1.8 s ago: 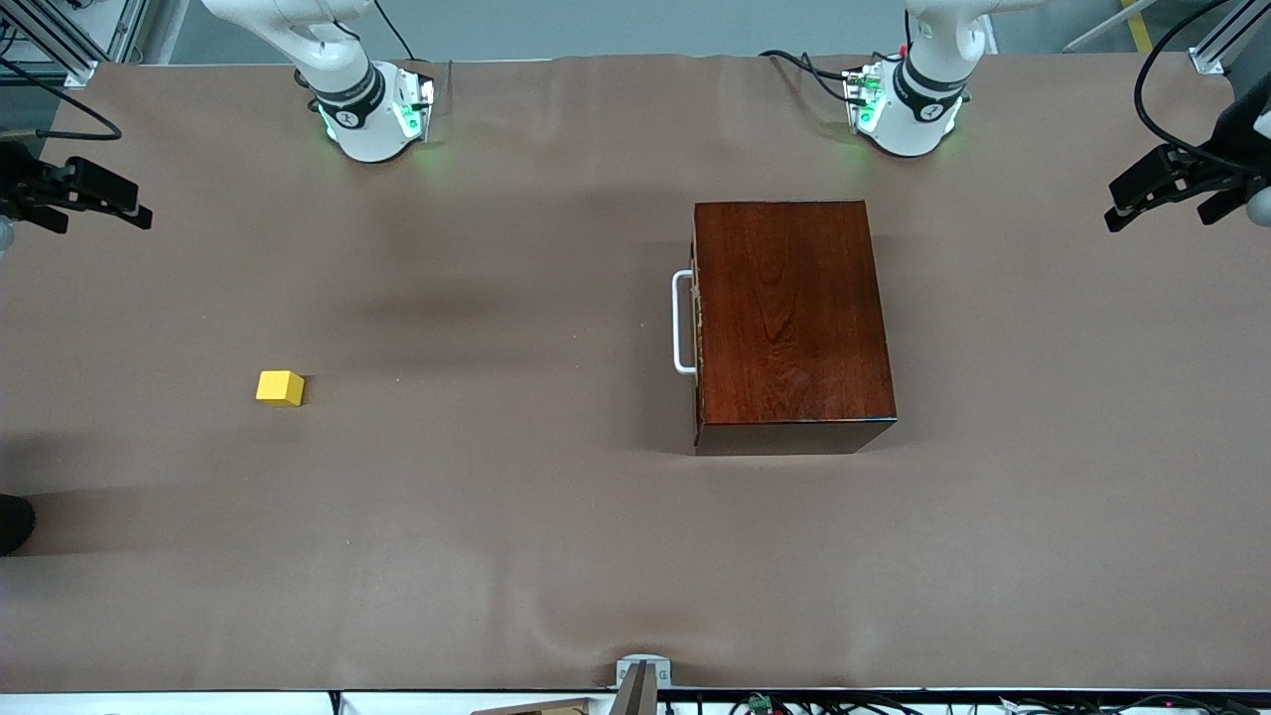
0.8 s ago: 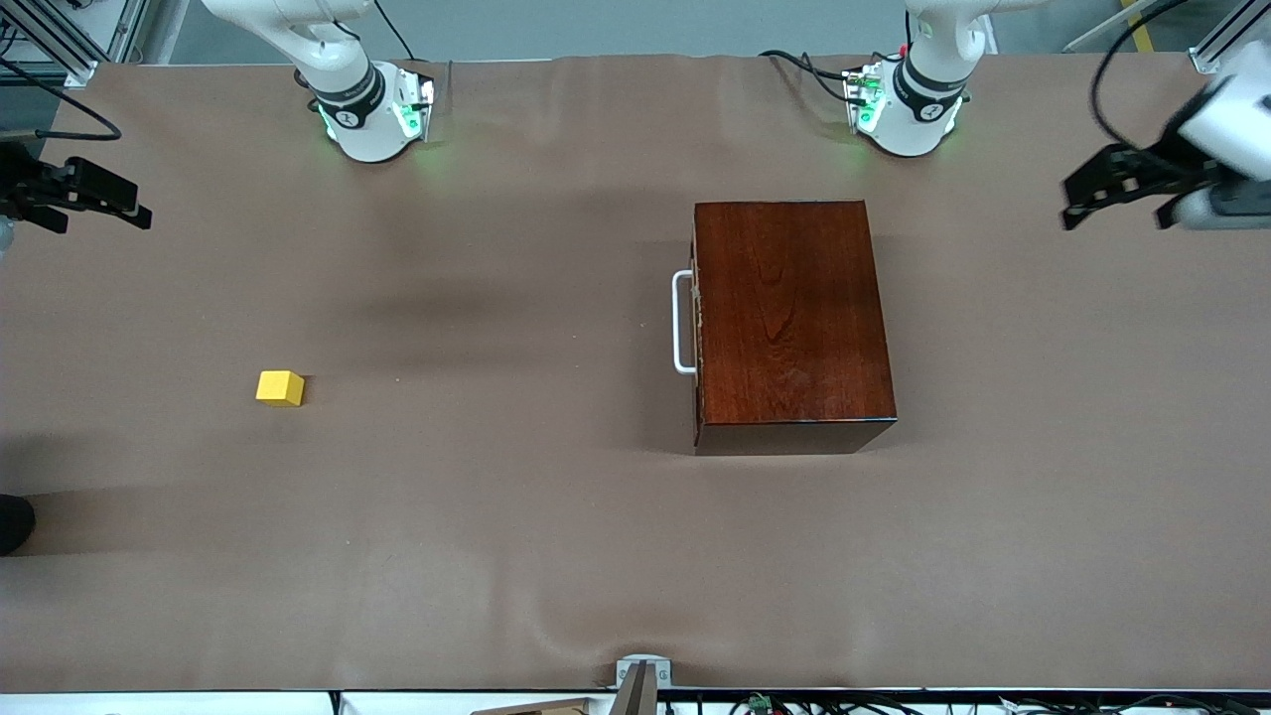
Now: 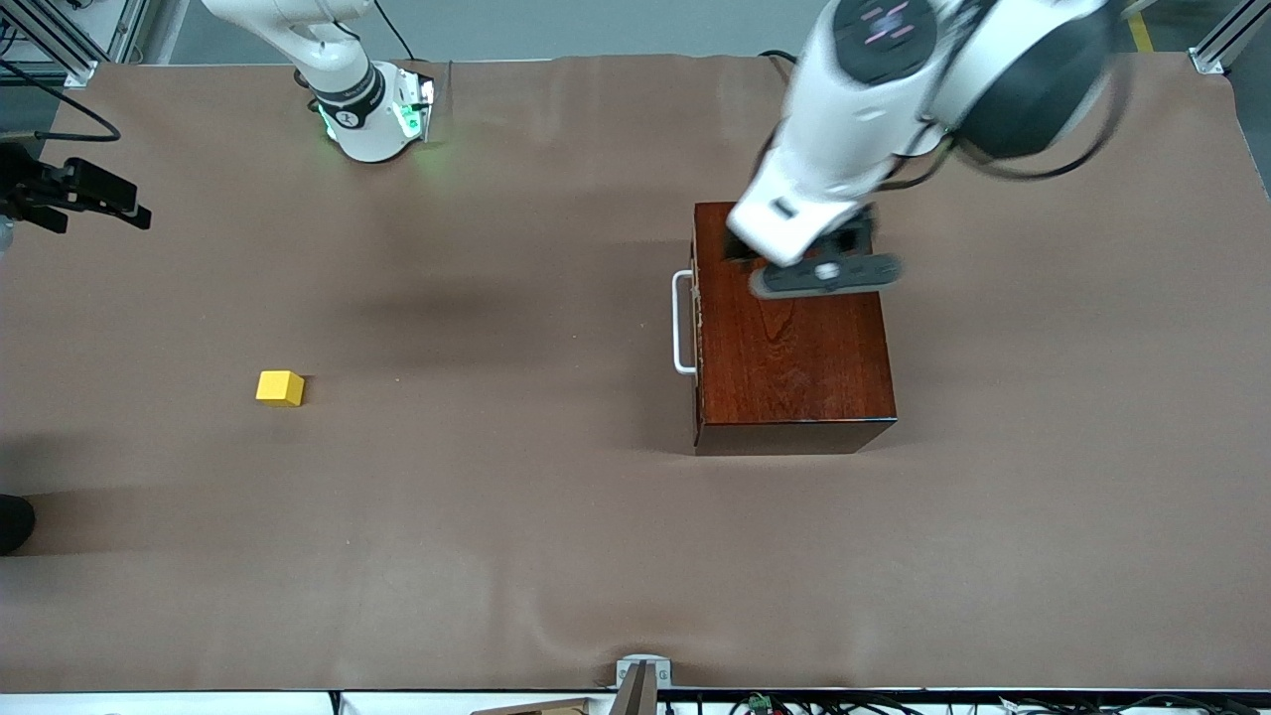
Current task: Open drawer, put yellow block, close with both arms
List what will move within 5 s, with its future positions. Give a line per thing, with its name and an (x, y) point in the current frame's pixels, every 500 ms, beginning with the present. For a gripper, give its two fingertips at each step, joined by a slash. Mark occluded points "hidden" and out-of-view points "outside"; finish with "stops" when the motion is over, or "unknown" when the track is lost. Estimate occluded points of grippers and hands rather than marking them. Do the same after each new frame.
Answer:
wooden drawer with white handle: (770, 324) (770, 324) (770, 324) (770, 324) (770, 324) (764, 324) (745, 325) (721, 327) (701, 328) (694, 328) (687, 328)
robot's left gripper: (750, 265)/(827, 259) (644, 298)/(709, 289) (613, 312)/(670, 304) (622, 321)/(676, 314) (633, 321)/(685, 314) (627, 329)/(678, 320) (601, 327)/(653, 318) (573, 327)/(626, 317) (552, 330)/(606, 318) (541, 333)/(595, 320) (541, 336)/(595, 322)
robot's right gripper: (69, 225)/(146, 221) (68, 225)/(145, 221) (67, 225)/(144, 221) (64, 224)/(141, 221) (64, 224)/(141, 221) (64, 223)/(141, 220) (68, 220)/(144, 217) (68, 220)/(144, 217) (63, 221)/(139, 219) (72, 245)/(143, 247) (89, 275)/(158, 277)

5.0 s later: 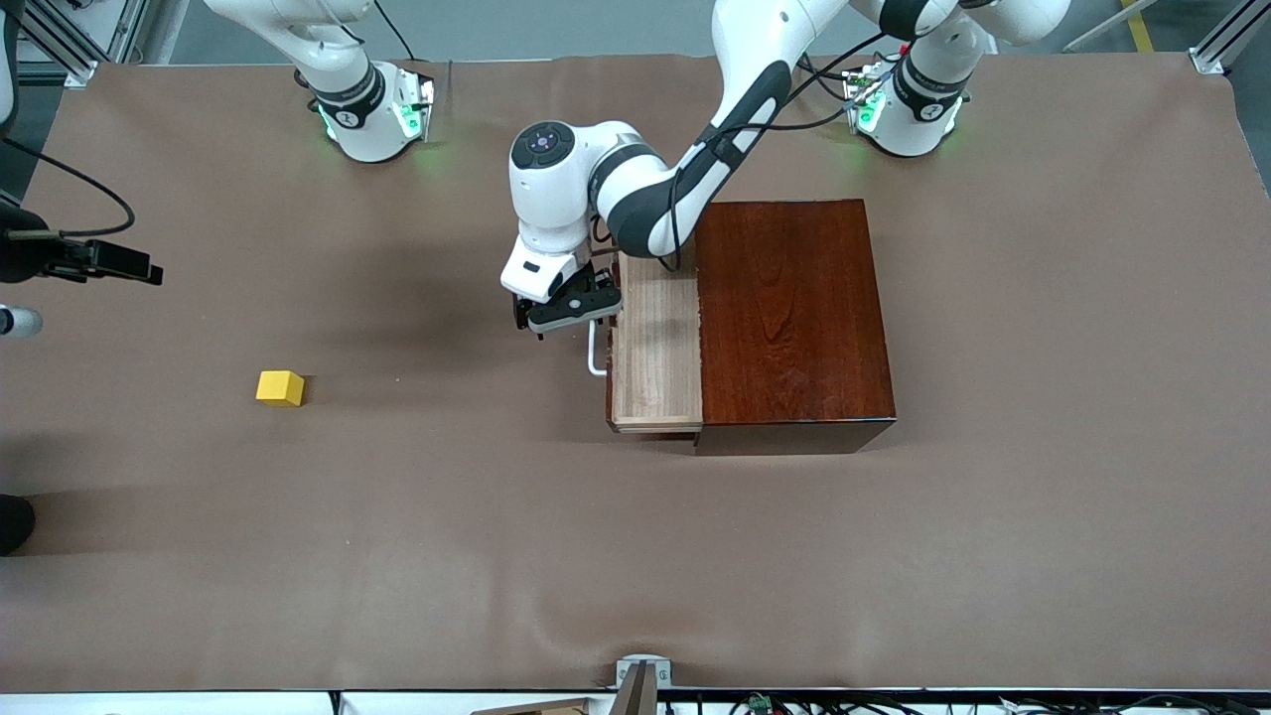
robot's left gripper: (541, 336)/(595, 322) (521, 339)/(576, 328) (520, 339)/(576, 328) (534, 318)/(591, 304) (633, 280)/(703, 254) (867, 282)/(954, 259) (1025, 274)/(1115, 252) (1064, 242)/(1152, 230) (1057, 223)/(1145, 216) (1074, 219)/(1164, 212) (1069, 215)/(1160, 212)
robot's right gripper: (88, 274)/(157, 277) (107, 301)/(173, 304) (131, 318)/(193, 321) (157, 331)/(216, 338) (183, 336)/(239, 344) (212, 342)/(264, 350) (232, 355)/(282, 363) (244, 377)/(293, 385) (256, 382)/(295, 388) (261, 384)/(290, 389) (241, 371)/(271, 374)

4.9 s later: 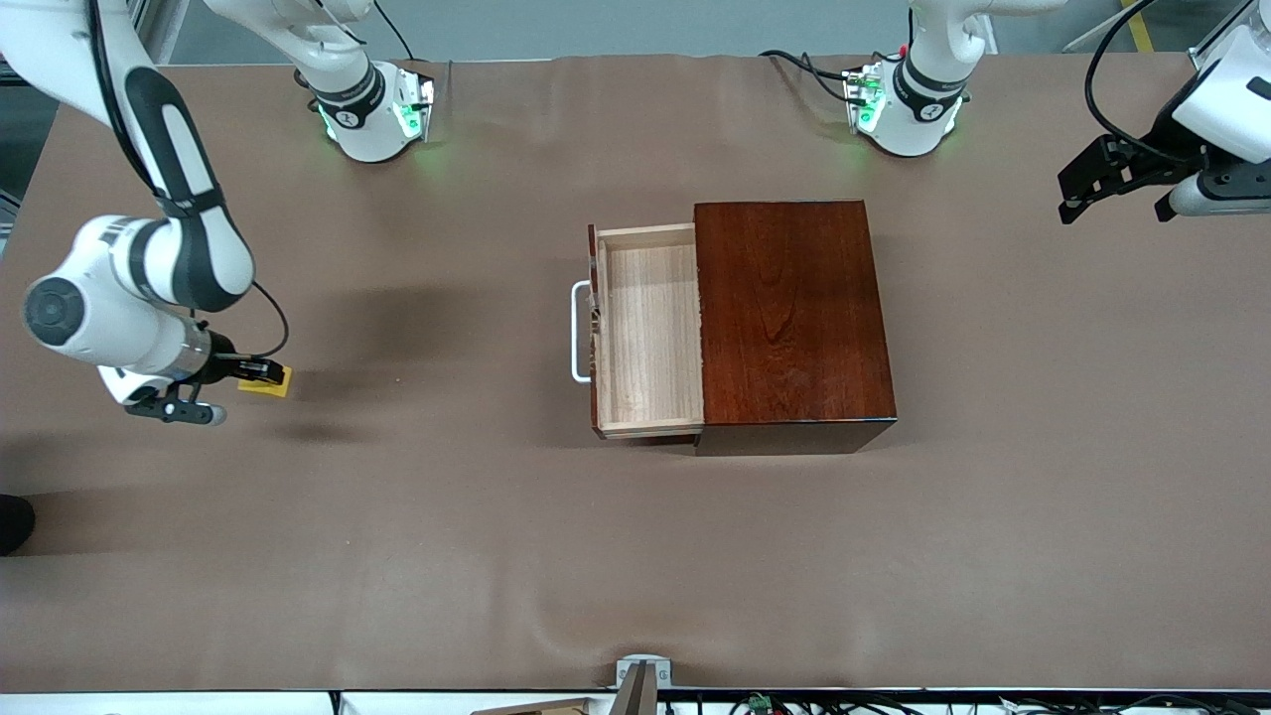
yellow block: (266, 379) (267, 362) (280, 344) (336, 324) (393, 304) (449, 288) (502, 290) (555, 292) (605, 294) (625, 301) (632, 313)
robot's left gripper: (1069, 215)/(1160, 212) (1074, 216)/(1164, 213) (1092, 218)/(1182, 212) (1098, 218)/(1189, 212) (1086, 234)/(1176, 229) (1063, 243)/(1151, 240) (1053, 268)/(1139, 266) (1041, 283)/(1126, 282) stops
robot's right gripper: (246, 373)/(276, 377) (232, 358)/(264, 361) (256, 338)/(290, 344) (314, 315)/(346, 326) (378, 295)/(409, 313) (435, 272)/(462, 293) (492, 266)/(514, 292) (544, 266)/(560, 297) (597, 279)/(607, 312) (625, 287)/(633, 319) (629, 299)/(638, 329)

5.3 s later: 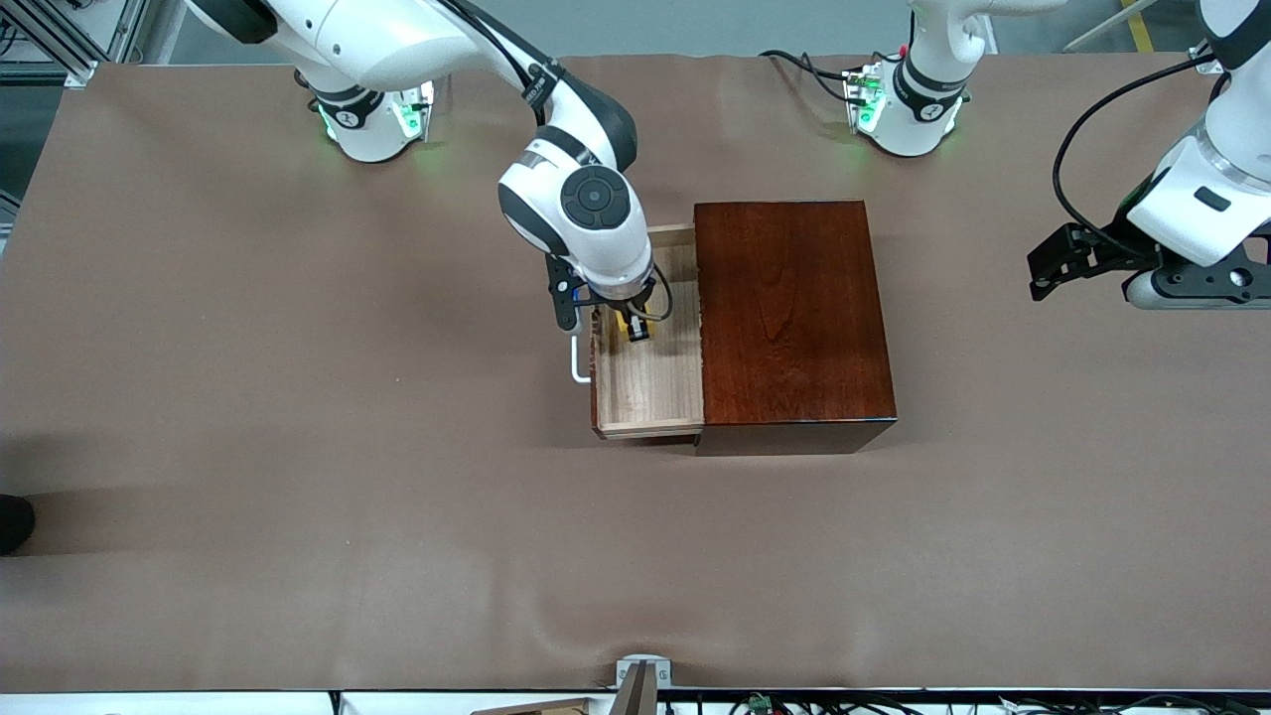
wooden drawer with white handle: (671, 330) (671, 330) (671, 330) (671, 330) (671, 330) (671, 330) (671, 330) (671, 330) (671, 330) (675, 329) (700, 327)
robot's left gripper: (1041, 293)/(1128, 293) (1039, 294)/(1125, 294) (938, 290)/(1020, 292) (765, 311)/(838, 304) (625, 323)/(691, 307) (522, 329)/(576, 302) (489, 337)/(535, 310) (499, 348)/(544, 321) (514, 348)/(552, 317) (531, 350)/(566, 315) (569, 352)/(600, 310)
robot's right gripper: (633, 302)/(640, 332) (631, 298)/(641, 352) (602, 313)/(608, 372) (547, 313)/(560, 374) (476, 305)/(499, 368) (394, 297)/(426, 358) (323, 294)/(368, 347) (263, 284)/(319, 327) (196, 272)/(260, 303) (126, 250)/(199, 266) (82, 227)/(162, 230)

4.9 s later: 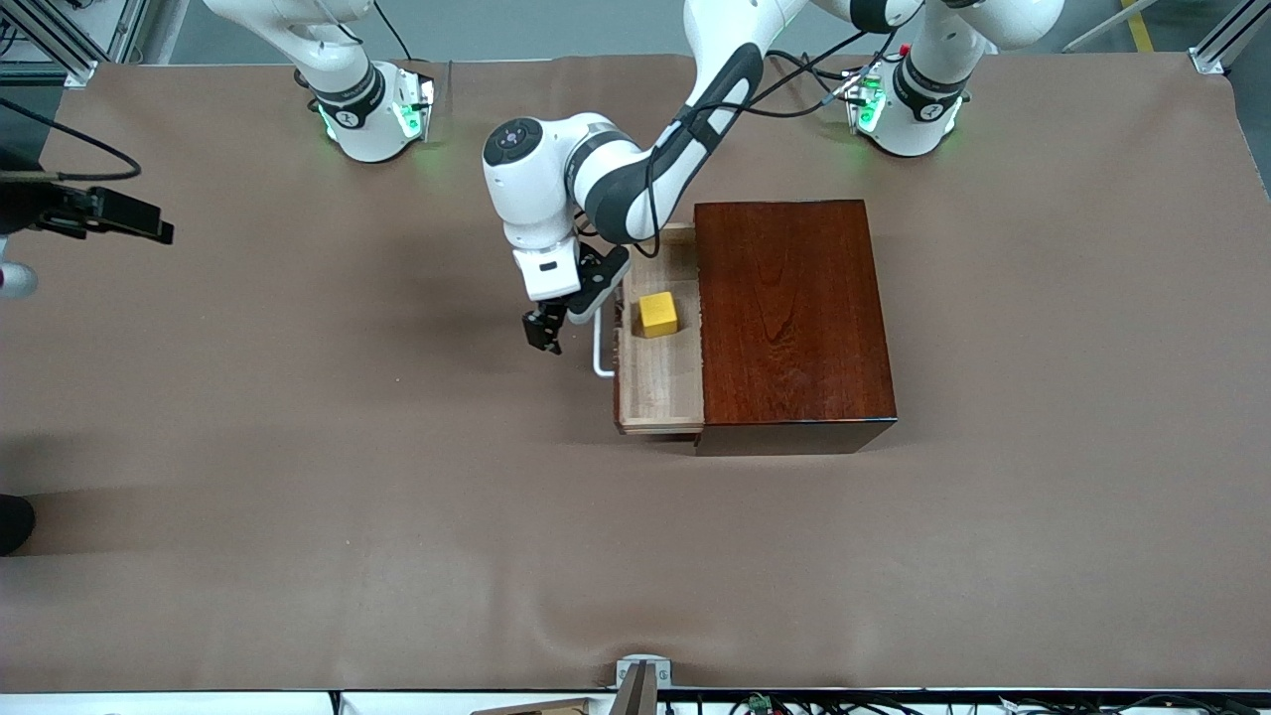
wooden drawer with white handle: (693, 328) (733, 326) (770, 324) stops
robot's left gripper: (557, 352)/(589, 312) (619, 357)/(643, 310) (648, 361)/(668, 310) (639, 358)/(665, 308) (705, 323)/(759, 274) (891, 299)/(971, 264) (988, 294)/(1078, 275) (1051, 278)/(1148, 267) (1050, 254)/(1145, 252) (1041, 228)/(1132, 230) (1062, 213)/(1155, 212)
robot's right gripper: (90, 230)/(169, 235) (73, 227)/(153, 223) (67, 233)/(149, 224) (22, 223)/(113, 218) (38, 214)/(127, 207) (50, 215)/(135, 206) stops

